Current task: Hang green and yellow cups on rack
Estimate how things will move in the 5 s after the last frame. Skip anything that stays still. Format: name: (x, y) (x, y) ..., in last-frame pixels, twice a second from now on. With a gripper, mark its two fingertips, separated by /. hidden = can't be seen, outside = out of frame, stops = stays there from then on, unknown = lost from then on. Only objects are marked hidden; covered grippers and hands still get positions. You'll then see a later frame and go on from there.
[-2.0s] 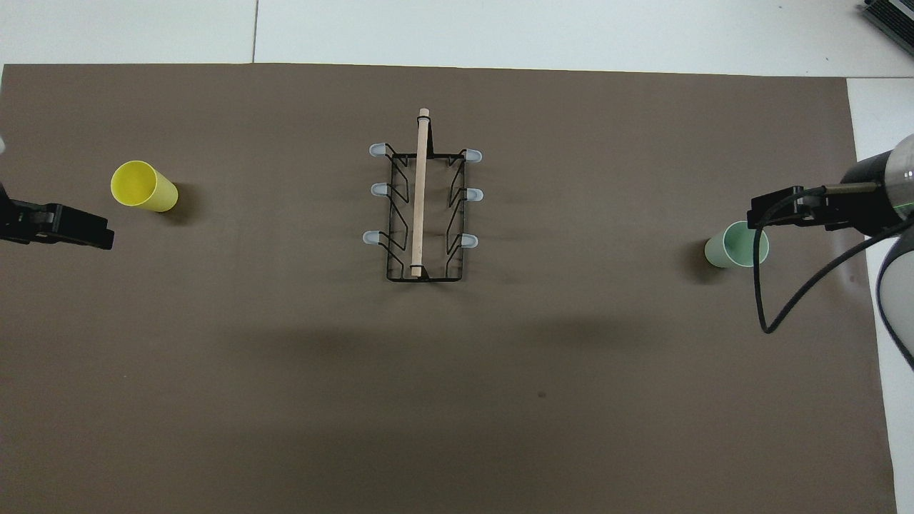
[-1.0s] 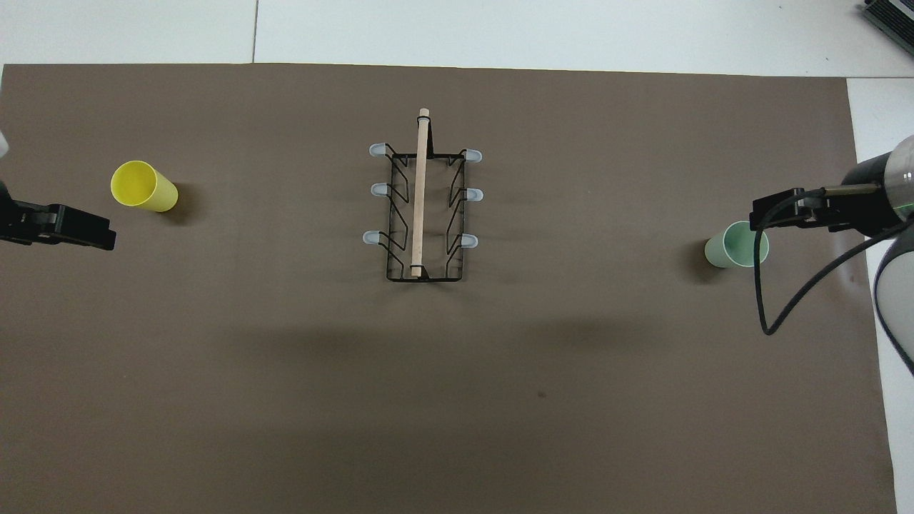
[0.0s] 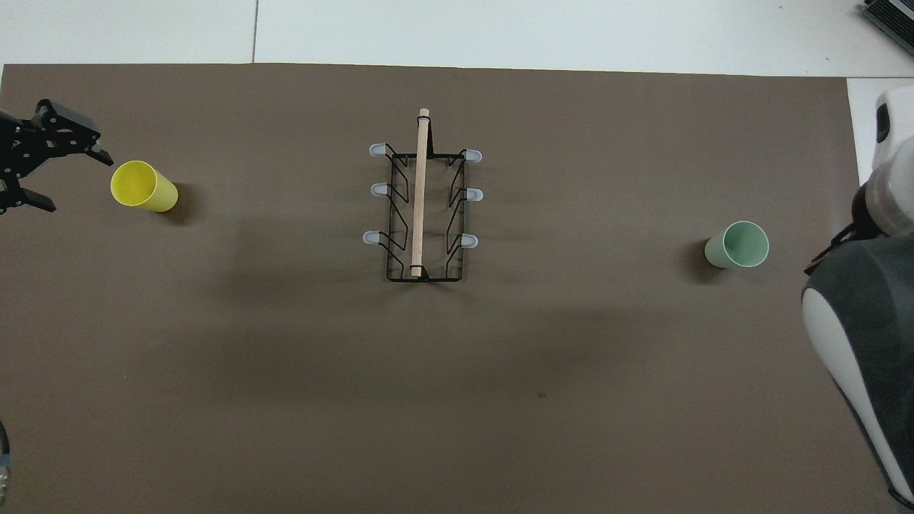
yellow cup: (144, 187) (144, 187) (144, 187) (144, 187) (144, 187) (144, 187) (151, 184) (156, 168) (160, 152) (178, 155) (219, 167)
robot's left gripper: (105, 158)/(54, 203) (108, 132)/(84, 185) (100, 134)/(91, 184) (112, 144)/(112, 193) (119, 171)/(126, 217) (135, 182)/(153, 223) (158, 175)/(179, 214) (170, 163)/(187, 192) (161, 131)/(178, 168) (179, 128)/(183, 172) (229, 141)/(217, 184)
robot's right gripper: (886, 205)/(826, 263) (878, 213)/(861, 285) (780, 213)/(801, 278) (730, 214)/(751, 270) (677, 229)/(694, 280) (688, 229)/(702, 278) (694, 236)/(705, 284) (705, 229)/(720, 276) (718, 222)/(737, 267) (731, 224)/(750, 269) (737, 233)/(752, 266)

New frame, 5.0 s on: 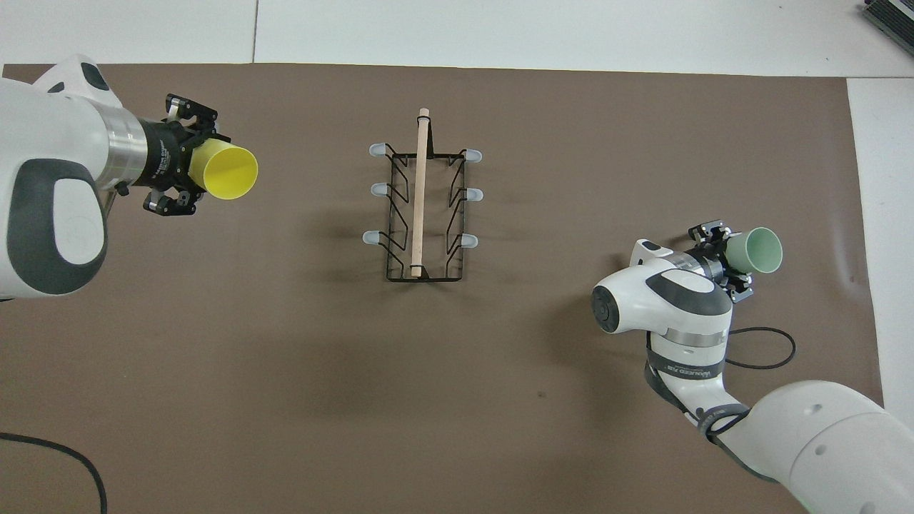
yellow cup: (223, 168) (259, 186) (287, 203) (312, 211) (337, 212) (369, 230) (376, 243) hidden (376, 244) stops
pale green cup: (754, 251) (760, 247) (771, 242) (743, 249) hidden (620, 232) (592, 215) (555, 183) (526, 157) (540, 136) (567, 128)
robot's left gripper: (232, 142)/(219, 184) (279, 166)/(256, 204) (297, 181)/(268, 216) (331, 187)/(297, 215) (357, 186)/(324, 211) (380, 194)/(338, 225) (378, 185)/(330, 222) (334, 172)/(277, 203) (251, 171)/(183, 187) (145, 201)/(76, 203) (48, 228)/outside
robot's right gripper: (738, 234)/(752, 264) (741, 232)/(753, 262) (754, 225)/(762, 261) (720, 231)/(721, 269) (666, 220)/(657, 258) (604, 210)/(589, 246) (574, 195)/(554, 228) (545, 143)/(516, 171) (510, 117)/(476, 140) (539, 89)/(507, 116) (559, 86)/(528, 113)

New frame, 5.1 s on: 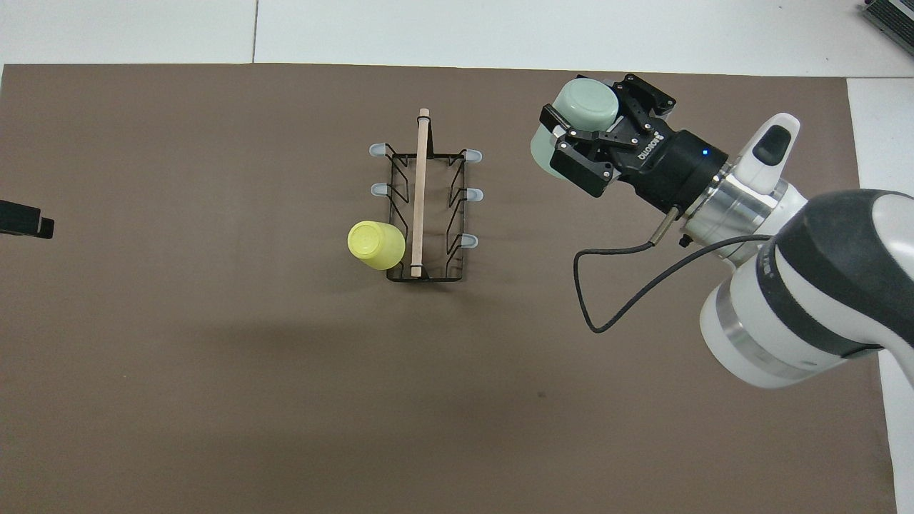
pale green cup: (574, 127) (568, 147) (541, 177) (494, 211) (476, 228) (471, 237) (460, 244) stops
robot's left gripper: (43, 226)/outside (55, 223)/outside (62, 223)/outside (84, 224)/(11, 216) stops
robot's right gripper: (567, 84)/(537, 112) (581, 101)/(553, 133) (530, 145)/(503, 176) (486, 172)/(459, 202) (468, 193)/(441, 221) (466, 204)/(440, 231) (454, 213)/(430, 240) (452, 210)/(429, 237) (468, 198)/(431, 239) (477, 164)/(436, 207) (524, 115)/(491, 171)

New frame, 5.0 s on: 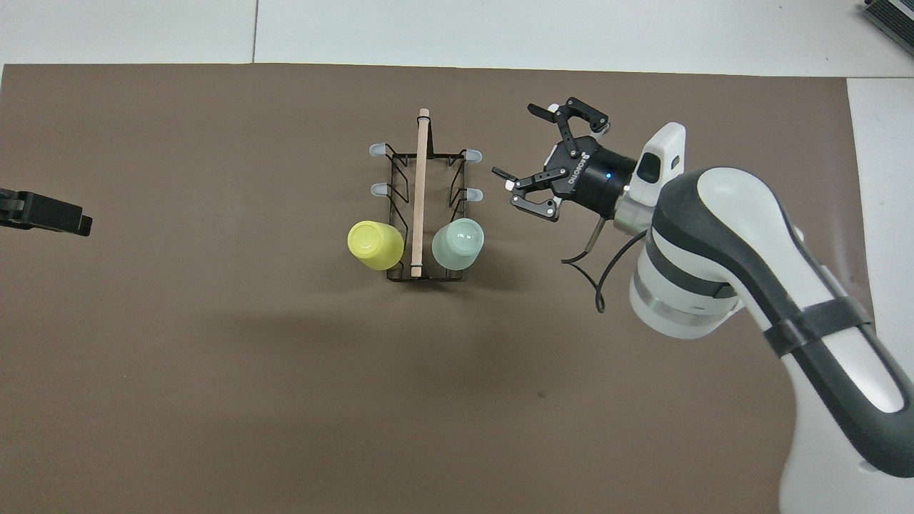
robot's left gripper: (82, 225)/(8, 217) (82, 225)/(8, 217) (85, 227)/(11, 218) (100, 234)/(25, 227) (98, 243)/(22, 239) (95, 243)/(19, 239) (81, 247)/(2, 243) (67, 247)/outside stops
robot's right gripper: (530, 112)/(499, 170) (617, 129)/(604, 190) (628, 166)/(624, 224) (664, 178)/(651, 232) (700, 198)/(679, 247) (710, 236)/(672, 276) (716, 260)/(666, 284) (722, 284)/(660, 300) (727, 288)/(661, 296) (743, 280)/(678, 284) (760, 272)/(694, 274)

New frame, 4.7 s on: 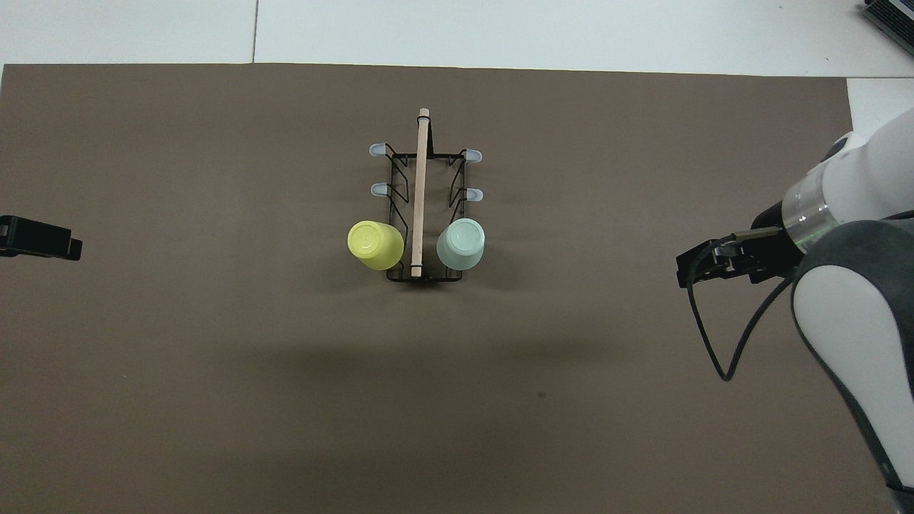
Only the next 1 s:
robot's right gripper: (753, 273)/(687, 276) (773, 265)/(705, 267) (784, 252)/(714, 251)

